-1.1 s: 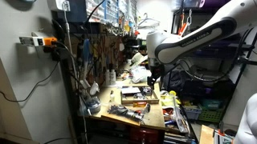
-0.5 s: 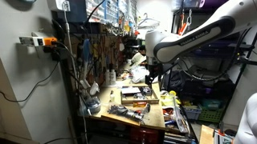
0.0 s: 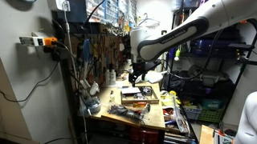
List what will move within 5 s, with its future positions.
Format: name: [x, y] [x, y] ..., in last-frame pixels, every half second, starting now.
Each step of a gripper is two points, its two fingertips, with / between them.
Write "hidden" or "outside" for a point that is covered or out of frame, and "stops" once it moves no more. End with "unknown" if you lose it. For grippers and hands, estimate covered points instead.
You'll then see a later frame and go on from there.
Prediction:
small translucent bottle: [112, 97] [112, 97] [112, 97] [112, 97] [112, 97] [112, 97] [112, 97] [112, 97] [115, 95] [123, 92] [132, 93]
gripper: [143, 80]/[134, 86] [129, 83]/[119, 87] [123, 84]/[113, 88] [123, 84]/[113, 87] [122, 89]/[112, 92] [119, 91]/[110, 95] [117, 94]/[110, 96] [115, 95]/[110, 97] [114, 93]/[111, 94] [126, 90]/[122, 91] [134, 91]/[131, 92]

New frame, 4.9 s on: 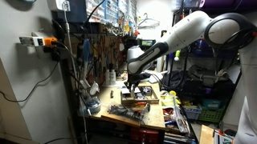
gripper: [134, 91]/[130, 92] [133, 91]/[130, 92] [132, 93]/[129, 94] [131, 93]/[128, 93] [131, 91]/[127, 92] [131, 91]/[126, 92] [134, 90]/[125, 93] [138, 91]/[130, 95] [150, 93]/[143, 98] [153, 93]/[147, 97] [157, 97]/[149, 102]

